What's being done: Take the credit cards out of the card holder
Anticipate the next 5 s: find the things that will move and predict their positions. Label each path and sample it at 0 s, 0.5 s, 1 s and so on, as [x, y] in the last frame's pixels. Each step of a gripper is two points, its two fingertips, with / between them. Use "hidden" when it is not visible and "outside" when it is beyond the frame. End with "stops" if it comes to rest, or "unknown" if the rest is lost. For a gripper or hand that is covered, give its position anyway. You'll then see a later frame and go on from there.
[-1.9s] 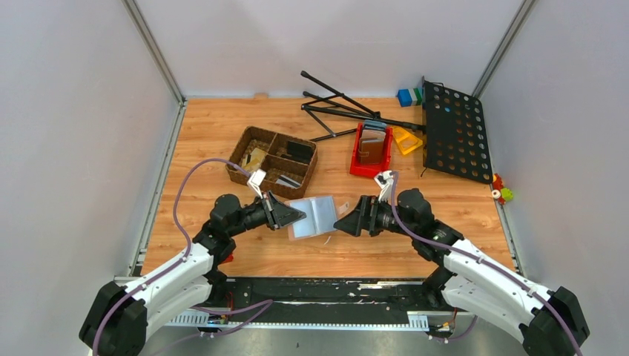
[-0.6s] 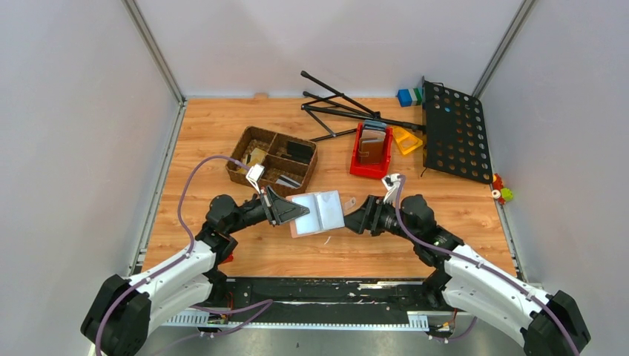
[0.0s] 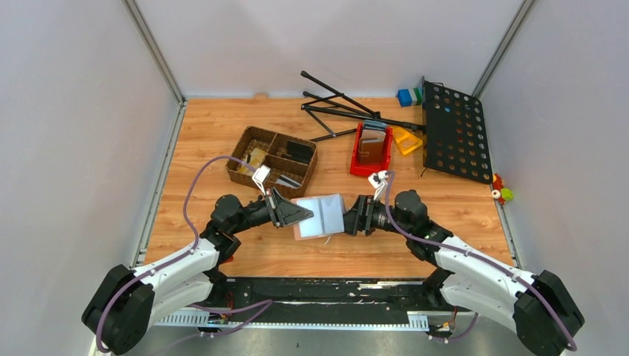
pink card holder with pale blue sleeves: [319, 216] [324, 216] [325, 214] [327, 214] [327, 215] [326, 218] [324, 223] [326, 224] [328, 225] stops
robot's right gripper: [329, 224]/[339, 222] [323, 227]/[334, 224] [331, 221]/[339, 220] [340, 218]/[341, 218] [340, 218]/[341, 218] [338, 222]/[349, 221] [343, 223]/[349, 220] [332, 228]/[334, 227] stops

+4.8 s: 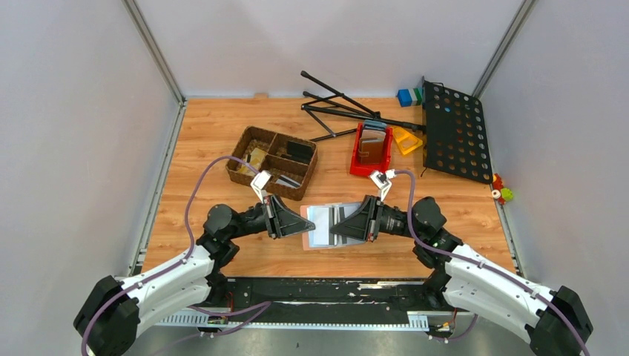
pink card holder with pale blue sleeves: [332, 225] [331, 224] [314, 219] [297, 227] [291, 231] [289, 233] [291, 233] [301, 232] [313, 225] [318, 222] [324, 218]
white card with black stripe: [345, 224] [338, 225] [348, 215] [327, 191] hidden hidden hidden [287, 181] stops
silver card with black stripe: [323, 226] hidden [321, 216] [304, 225] [298, 229] [296, 231] [298, 231] [309, 230] [320, 224] [319, 221] [318, 218]
robot's left gripper: [315, 225]/[315, 225] [314, 223]/[314, 223] [306, 218]/[306, 218] [285, 227]/[285, 227] [277, 231]/[277, 231] [276, 234]/[276, 234] [277, 236]/[277, 236] [291, 232]/[291, 232] [302, 222]/[302, 222] stops
robot's right gripper: [330, 229]/[330, 228] [342, 229]/[342, 228] [351, 220]/[352, 220] [333, 193]/[334, 192] [299, 160]/[299, 159] [293, 164]/[294, 164] [288, 179]/[296, 165] [323, 215]/[343, 196] [339, 222]/[352, 217] [338, 221]/[337, 220] [343, 223]/[343, 222]

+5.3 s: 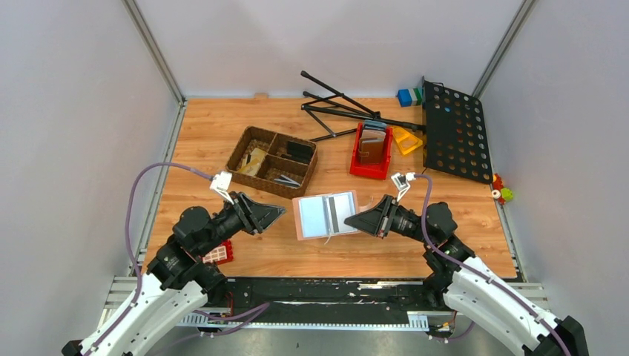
pink card holder with pale blue sleeves: [327, 215] [328, 215] [325, 217] [324, 221] [321, 223] [318, 225] [317, 227] [317, 228] [320, 227] [328, 225] [337, 223]
silver card with black stripe: [318, 216] [318, 216] [316, 219] [315, 223] [312, 226] [309, 227] [308, 230] [308, 230] [305, 225] [295, 208] [285, 192]
robot's left gripper: [279, 207]/[285, 208] [308, 226]/[310, 228] [322, 227]/[323, 228] [321, 226]/[323, 227] [323, 227]/[323, 228] [322, 231]/[322, 231] [320, 232]/[320, 232] [320, 234]/[320, 234] [319, 233]/[319, 233] [304, 222]/[304, 222] [283, 205]/[283, 205]
robot's right gripper: [345, 219]/[345, 219] [345, 219]/[345, 219] [341, 222]/[342, 222] [340, 226]/[340, 226] [337, 228]/[337, 227] [333, 229]/[333, 229] [333, 231]/[333, 230] [334, 229]/[334, 229] [335, 228]/[335, 228] [347, 223]/[348, 223] [353, 226]/[354, 227]

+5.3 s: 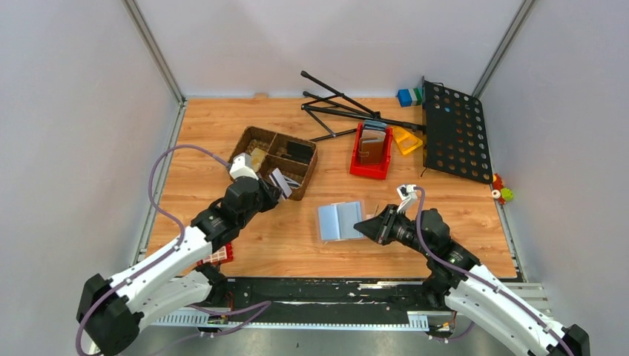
pink card holder with pale blue sleeves: [341, 221] [345, 221] [346, 222] [333, 215] [329, 217] [329, 218] [327, 219] [327, 220] [328, 219] [327, 224] [324, 226]
robot's left gripper: [281, 188]/[281, 188] [286, 177]/[286, 177] [277, 175]/[290, 167] [297, 195]/[310, 192] [313, 207]/[319, 207] [317, 212]/[321, 213] [320, 214]/[320, 214] [319, 215]/[319, 215] [320, 212]/[320, 212] [313, 220]/[324, 219] [324, 222]/[333, 221]
robot's right gripper: [355, 226]/[356, 226] [359, 226]/[361, 226] [359, 228]/[361, 227] [350, 219]/[351, 219] [344, 221]/[344, 221] [343, 221]/[344, 221] [340, 222]/[341, 222] [337, 226]/[343, 224] [345, 224]/[347, 224] [346, 229]/[347, 229] [339, 225]/[340, 225]

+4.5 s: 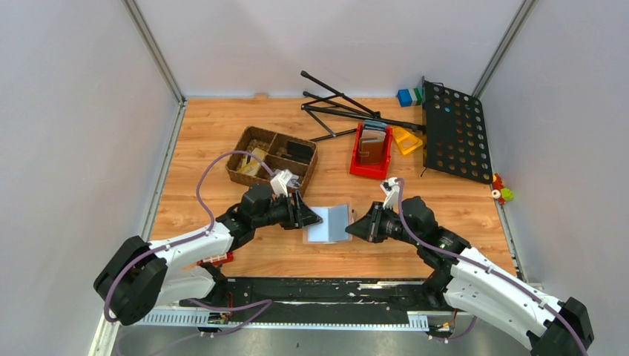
pink card holder with pale blue sleeves: [327, 224] [324, 226] [321, 227] [318, 229] [321, 230] [326, 230] [328, 228] [327, 231] [325, 233] [323, 238] [323, 239]
robot's left gripper: [314, 220]/[322, 220] [323, 222]/[333, 221] [324, 220]/[334, 219] [325, 221]/[335, 220] [329, 220]/[333, 220] [330, 219]/[333, 219] [312, 212]/[323, 212] [320, 222]/[330, 224] [324, 223]/[338, 222] stops
robot's right gripper: [347, 229]/[347, 229] [340, 225]/[340, 225] [337, 229]/[337, 229] [335, 233]/[335, 233] [337, 233]/[340, 232] [339, 230]/[341, 229] [343, 228]/[344, 228] [341, 230]/[342, 230] [335, 231]/[337, 231] stops

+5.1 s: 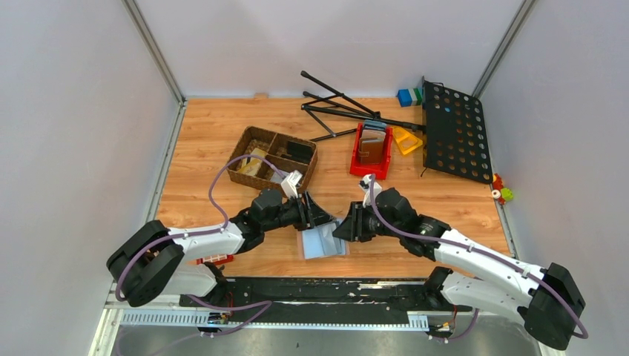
pink card holder with pale blue sleeves: [323, 239] [326, 241] [331, 237] [333, 236] [330, 233] [334, 227] [334, 227] [334, 227] [334, 224] [332, 224] [328, 226]
robot's left gripper: [328, 220]/[335, 219] [329, 221]/[334, 220] [324, 218]/[329, 218] [286, 224]/[305, 225] [301, 230]/[319, 232] [311, 215]/[334, 218] [322, 223]/[345, 229] [324, 223]/[345, 229] [287, 230]/[308, 231] [296, 222]/[312, 225] [300, 228]/[318, 228]
robot's right gripper: [333, 233]/[338, 233] [341, 235]/[344, 235] [342, 232]/[343, 232] [349, 229]/[350, 230] [346, 227]/[348, 227] [348, 223]/[349, 223] [347, 222]/[348, 222] [347, 221]/[348, 222] [349, 219]/[350, 219] [348, 219]/[349, 219] [343, 219]/[344, 220]

